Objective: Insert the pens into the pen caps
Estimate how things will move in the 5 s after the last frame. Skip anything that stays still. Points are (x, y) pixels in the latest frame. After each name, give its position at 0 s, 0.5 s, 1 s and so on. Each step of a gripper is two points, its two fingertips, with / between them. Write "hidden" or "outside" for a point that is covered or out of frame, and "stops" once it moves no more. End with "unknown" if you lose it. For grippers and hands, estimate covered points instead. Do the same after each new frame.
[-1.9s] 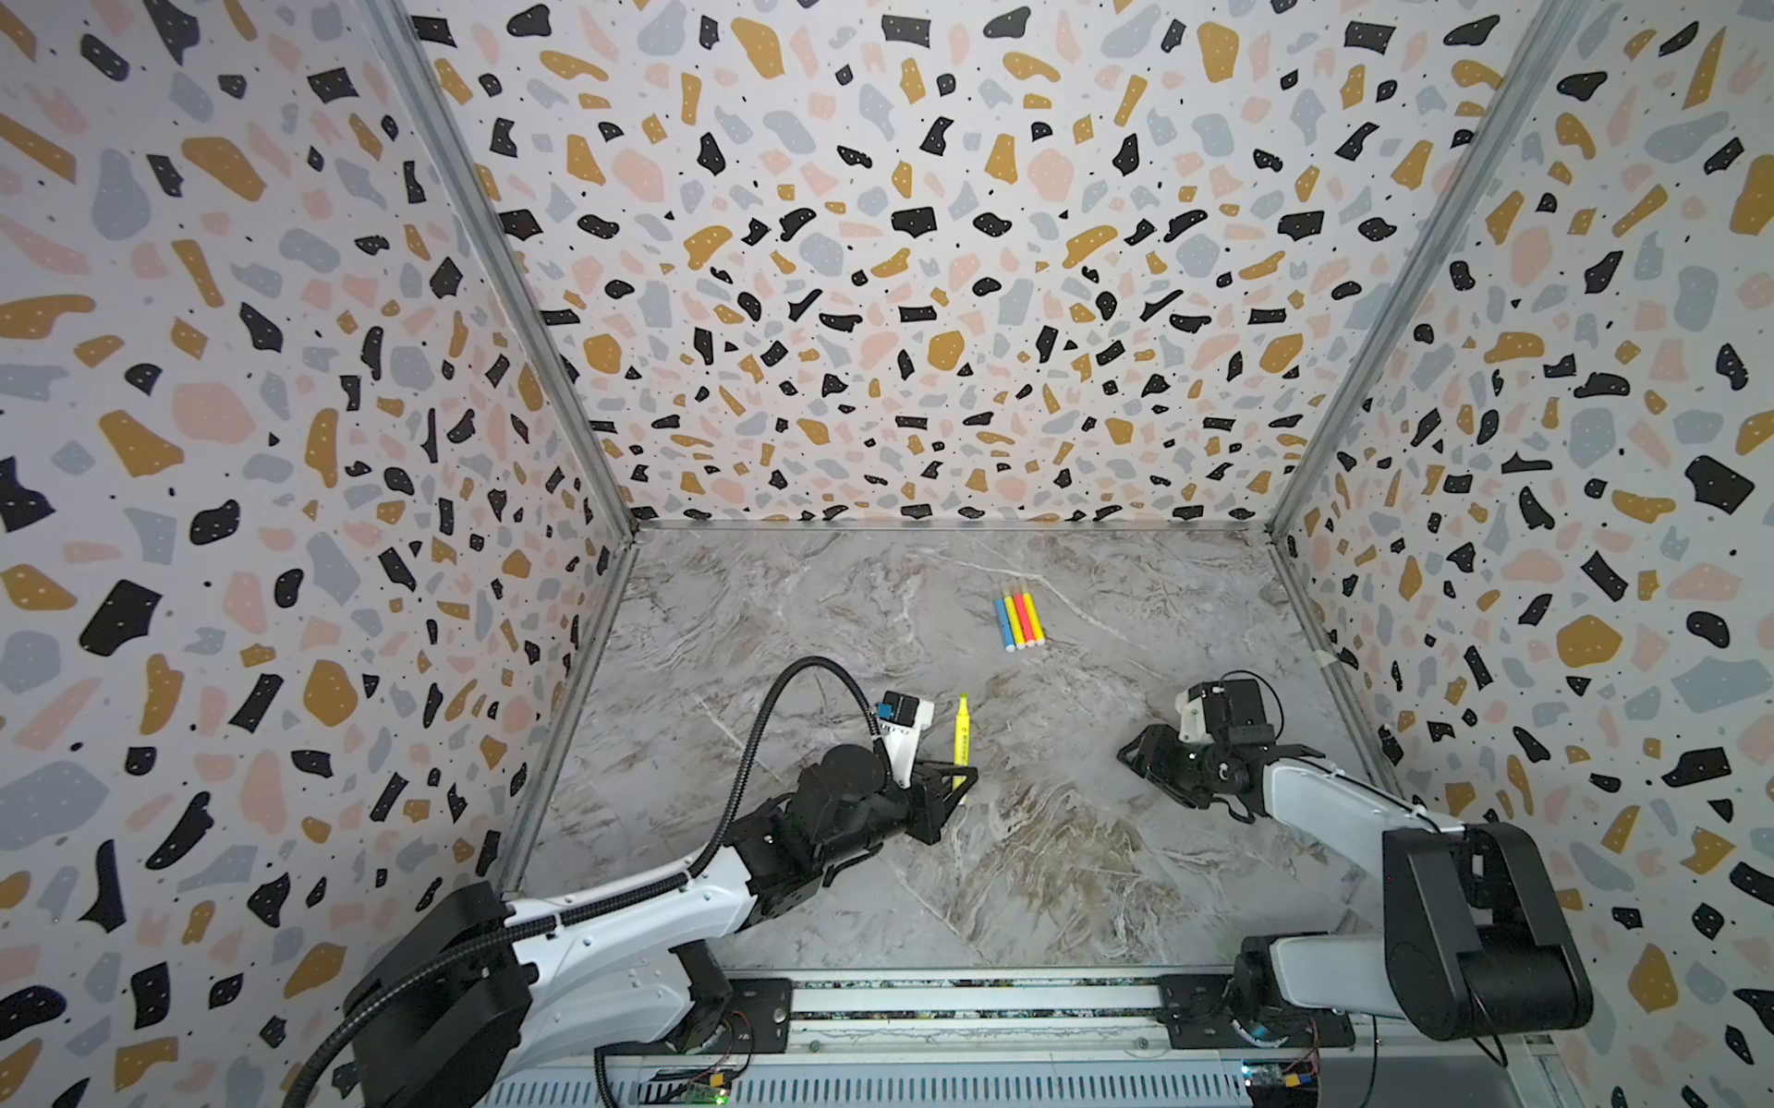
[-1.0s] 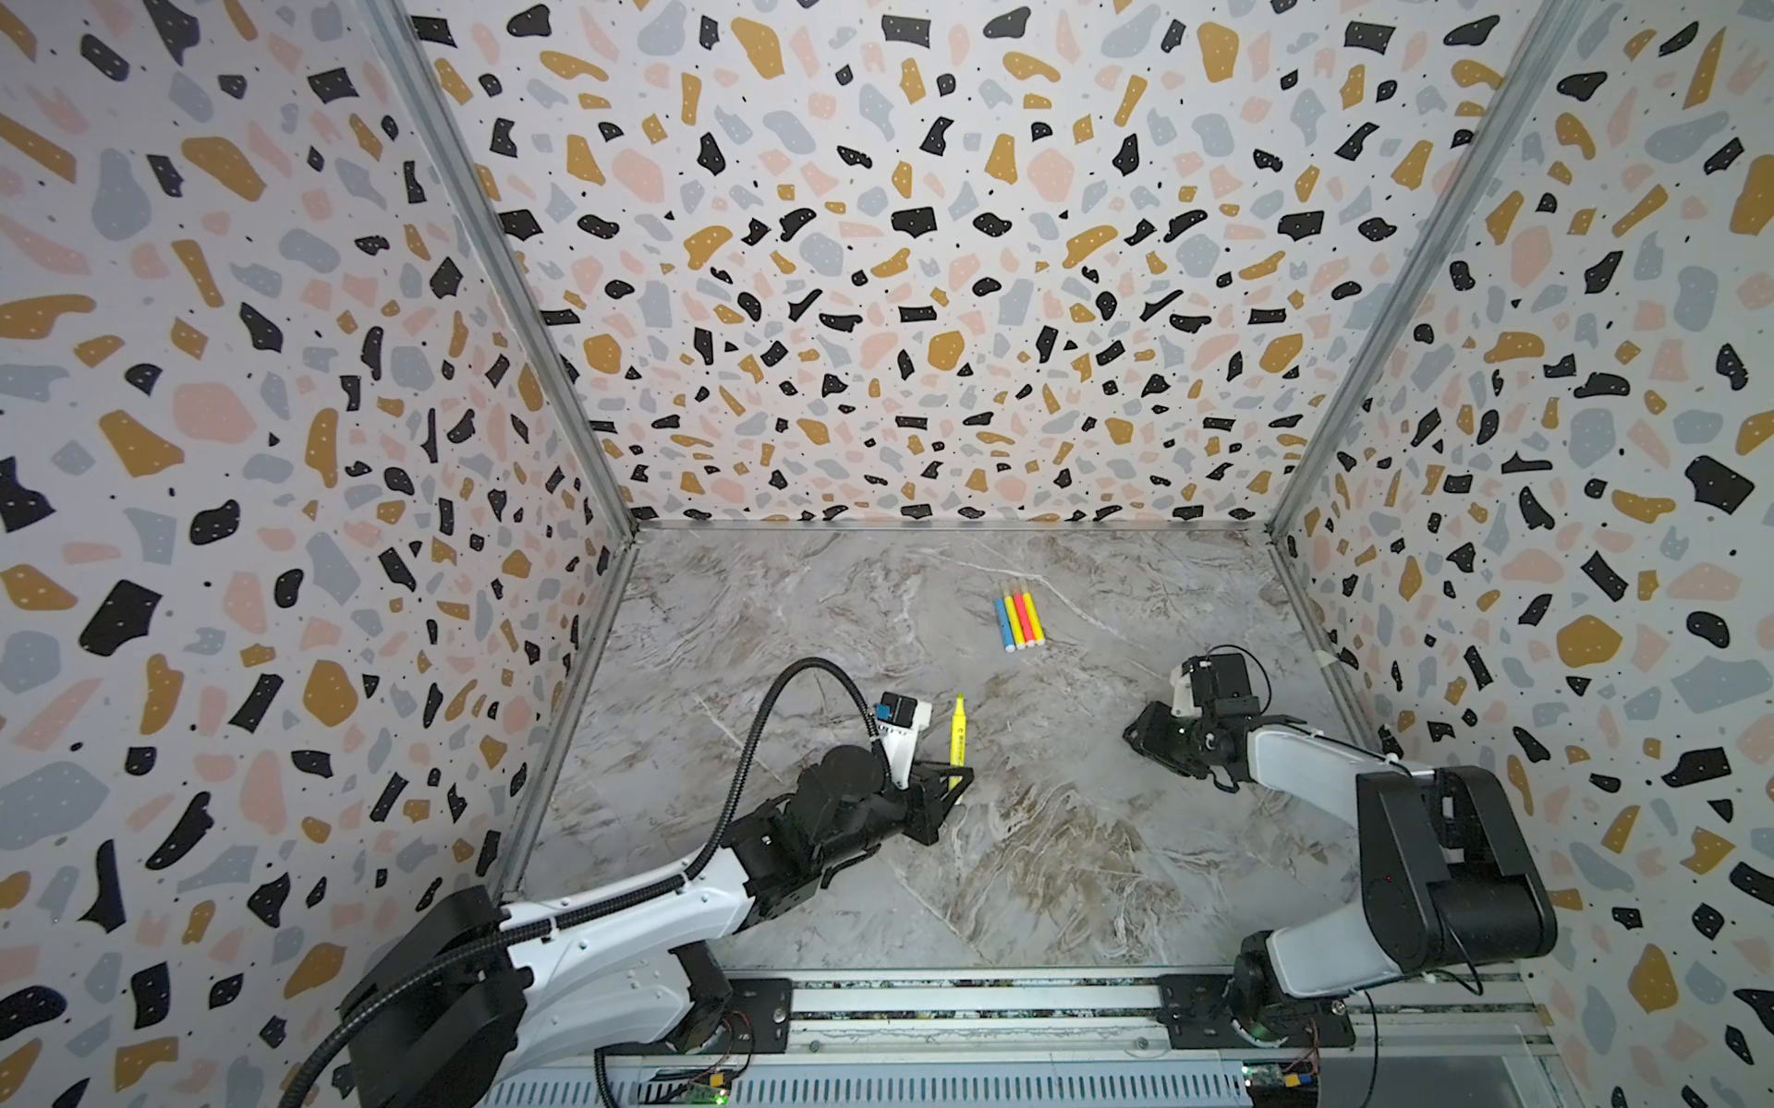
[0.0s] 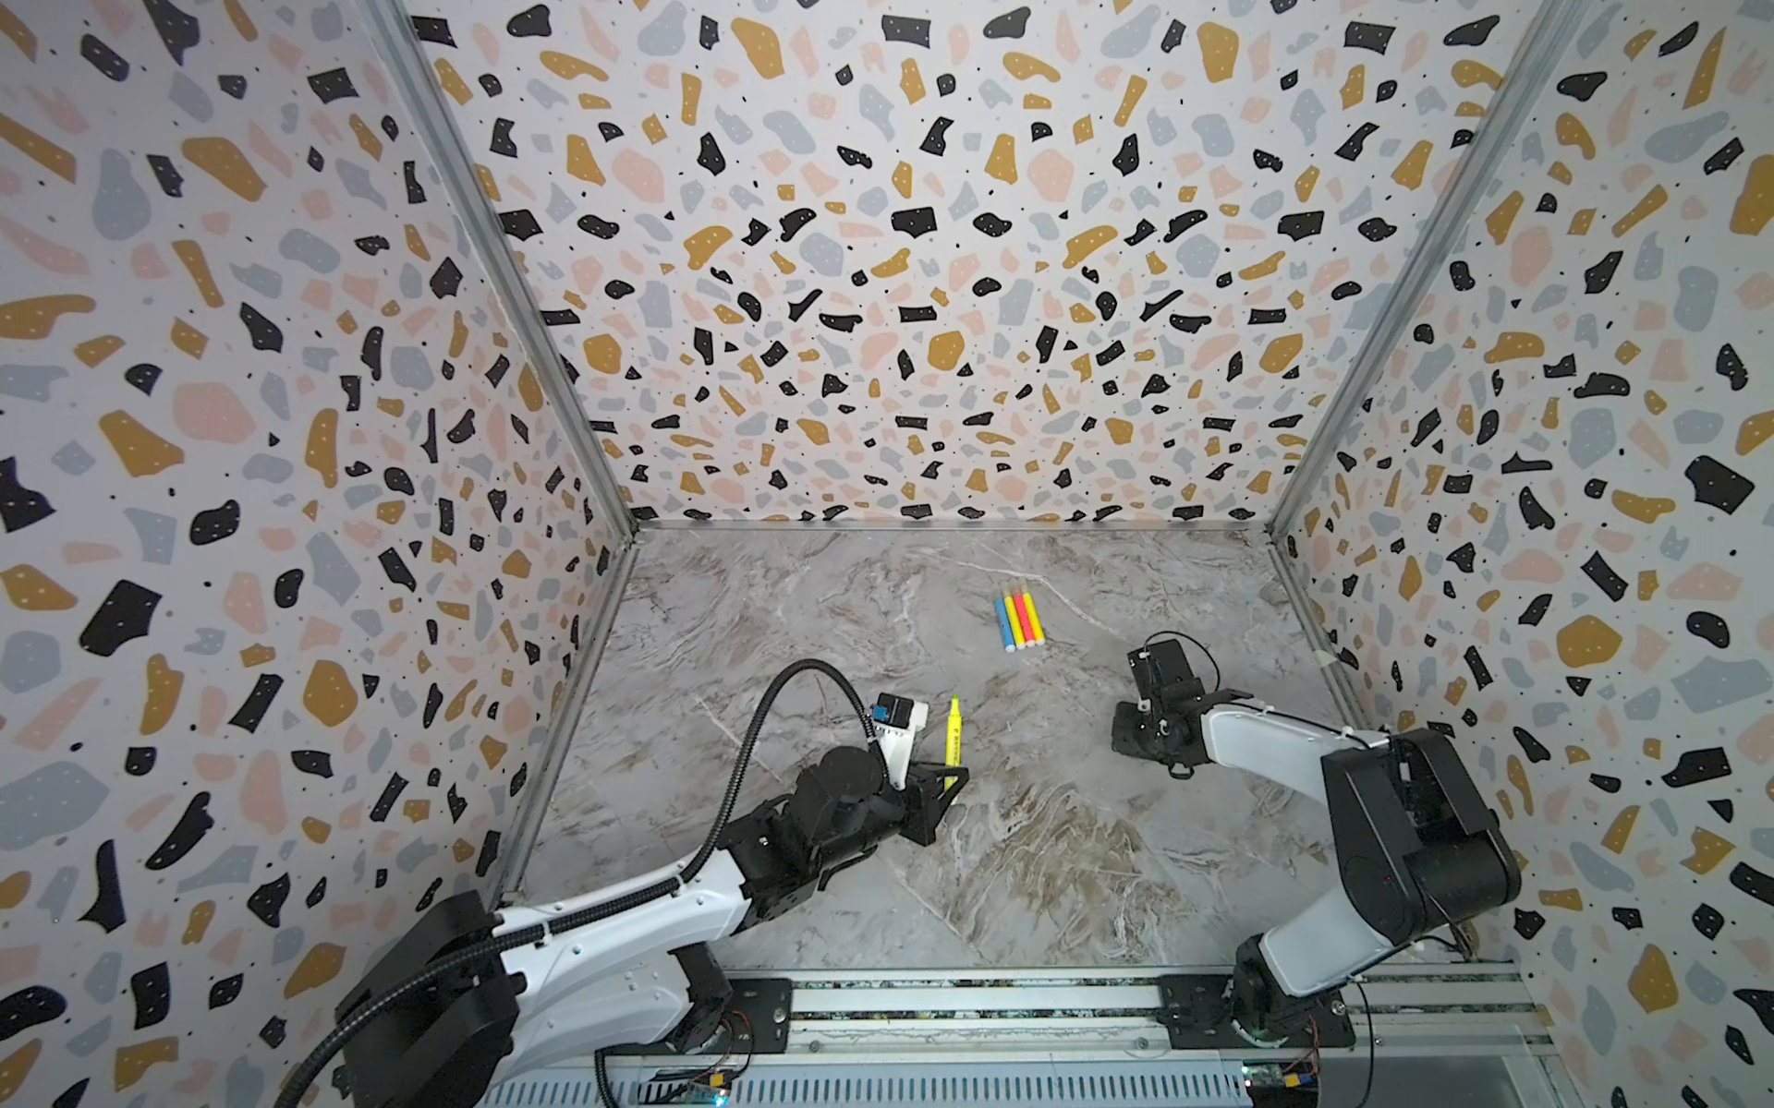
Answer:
yellow highlighter pen: (954, 742) (968, 748) (983, 753) (998, 759) (1027, 764) (1045, 767) (1044, 765) (1040, 760) (1036, 754) (1028, 750) (1019, 749)
clear pen cap: hidden hidden hidden (1064, 668) (1059, 674) (1051, 685) (1041, 696) (1038, 697) (1036, 697) stops
robot's left gripper: (961, 771)/(965, 773) (958, 769)/(962, 771) (958, 770)/(963, 772) (1006, 790)/(1010, 792) (1047, 804)/(1051, 807) (1055, 798)/(1059, 801) (1053, 796)/(1057, 799) (1051, 793)/(1055, 796) (1049, 800)/(1053, 803) (1043, 780)/(1047, 784) (1028, 779)/(1033, 783)
robot's right gripper: (1125, 738)/(1140, 741) (1118, 745)/(1126, 746) (1078, 697)/(1085, 698) (1062, 652)/(1065, 652) (1065, 652)/(1066, 652) (1045, 666)/(1046, 666) (1039, 678)/(1041, 677) (1038, 683)/(1039, 682) (1044, 711)/(1045, 708) (1048, 700)/(1053, 685) (1015, 670)/(1024, 657)

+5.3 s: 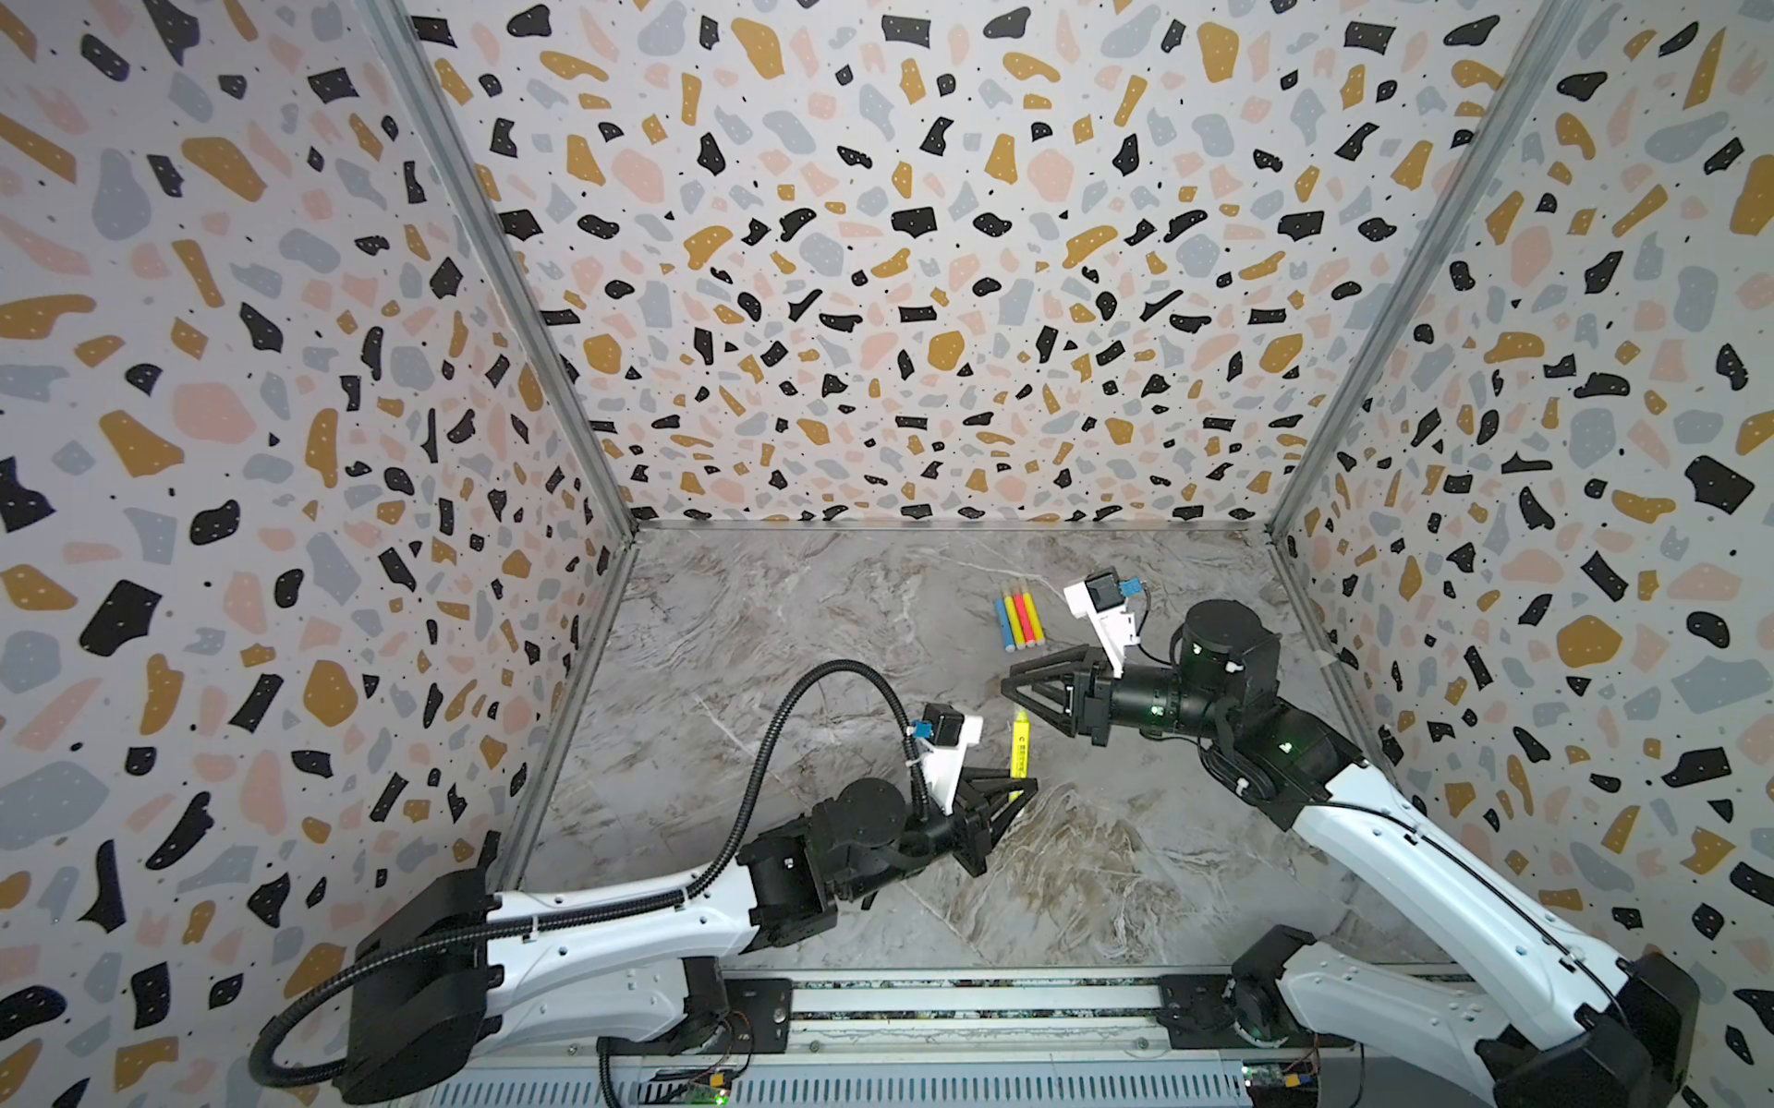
yellow highlighter pen: (1017, 751) (1008, 773) (998, 795) (989, 805) (958, 717) (966, 660) hidden hidden hidden hidden hidden
clear pen cap: (1020, 701) (1015, 720) (1009, 739) (1006, 749) (962, 666) (966, 623) hidden hidden hidden hidden hidden
robot's left gripper: (1028, 779)/(1032, 783) (1026, 782)/(1031, 786) (1008, 818)/(1011, 822) (986, 818)/(988, 821) (962, 722)/(966, 724) (974, 682)/(979, 682) (966, 665)/(971, 664) (980, 655)/(985, 654) (992, 639)/(996, 638) stops
robot's right gripper: (1002, 686)/(1009, 675) (997, 693)/(1000, 689) (998, 738)/(1001, 733) (991, 743)/(995, 739) (1004, 719)/(1021, 708) (1076, 683)/(1099, 676) (1081, 704)/(1105, 699) stops

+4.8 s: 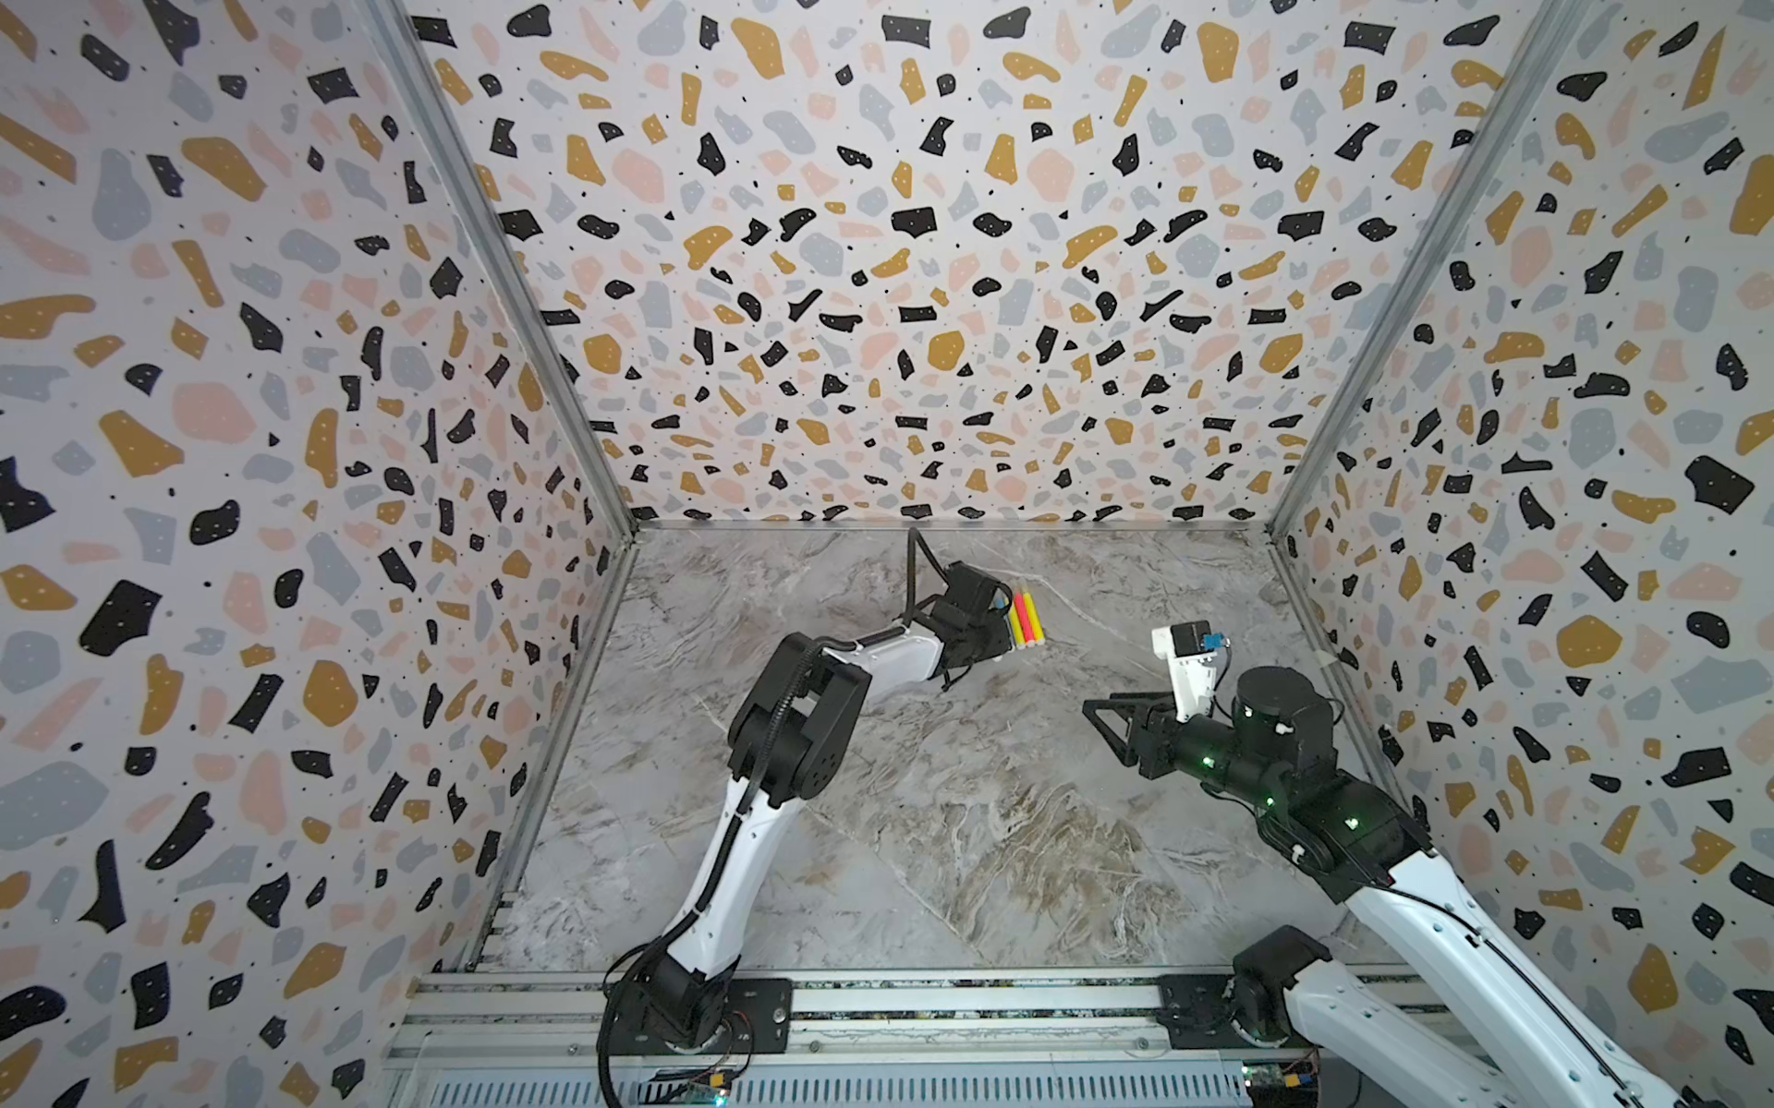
robot's left gripper: (992, 635)/(1004, 631) (998, 635)/(1010, 630) (1000, 634)/(1011, 630) (973, 588)/(1001, 582) (868, 577)/(910, 575) (742, 651)/(796, 642) (672, 722)/(731, 699) (646, 759)/(708, 725) (634, 784)/(693, 743) (617, 776)/(679, 729) (644, 742)/(713, 710)
robot's right gripper: (1086, 705)/(1109, 700) (1088, 704)/(1111, 699) (1089, 704)/(1111, 699) (1105, 695)/(1135, 694) (1166, 670)/(1203, 676) (1187, 689)/(1249, 701) (1179, 720)/(1249, 735) (1192, 719)/(1265, 736) (1202, 713)/(1277, 730) (1202, 689)/(1277, 710) (1159, 701)/(1234, 701)

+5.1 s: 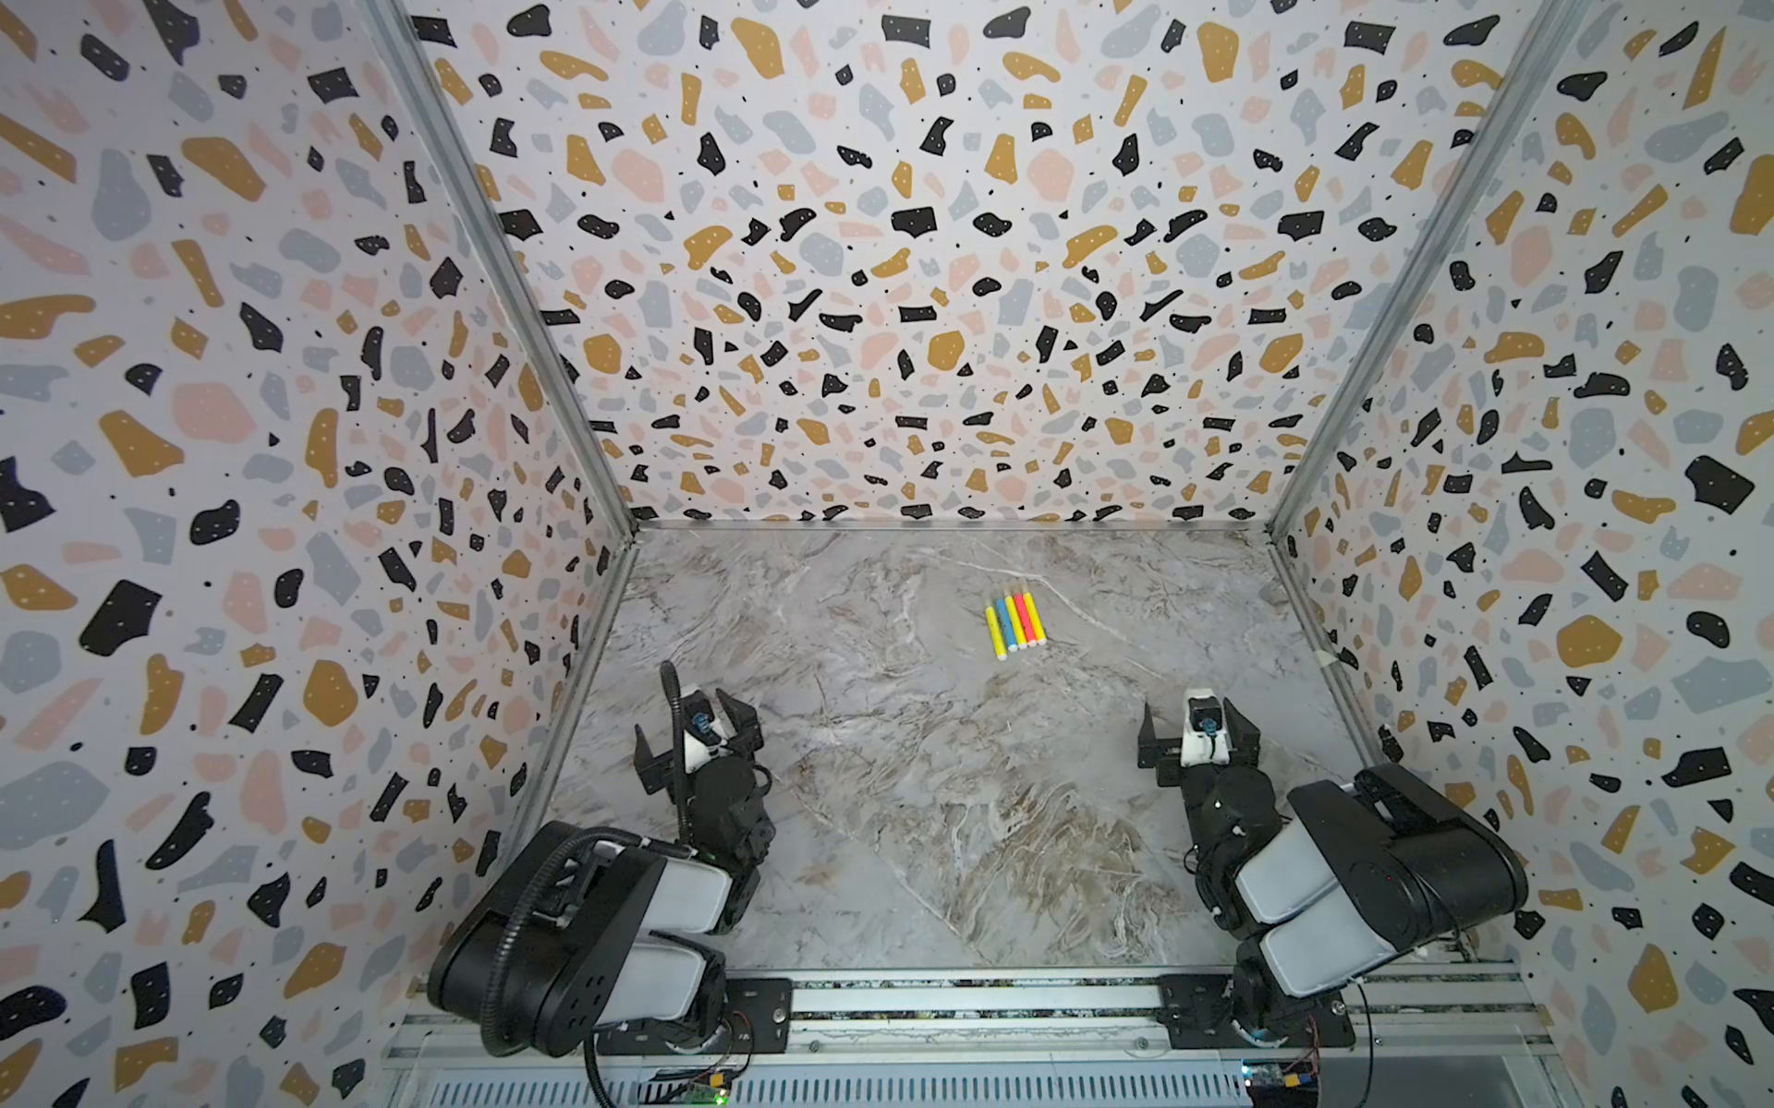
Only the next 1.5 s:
robot's left gripper: (646, 725)/(718, 693) (658, 701)/(730, 681) stops
robot's right gripper: (1152, 706)/(1225, 702) (1175, 670)/(1246, 675) stops

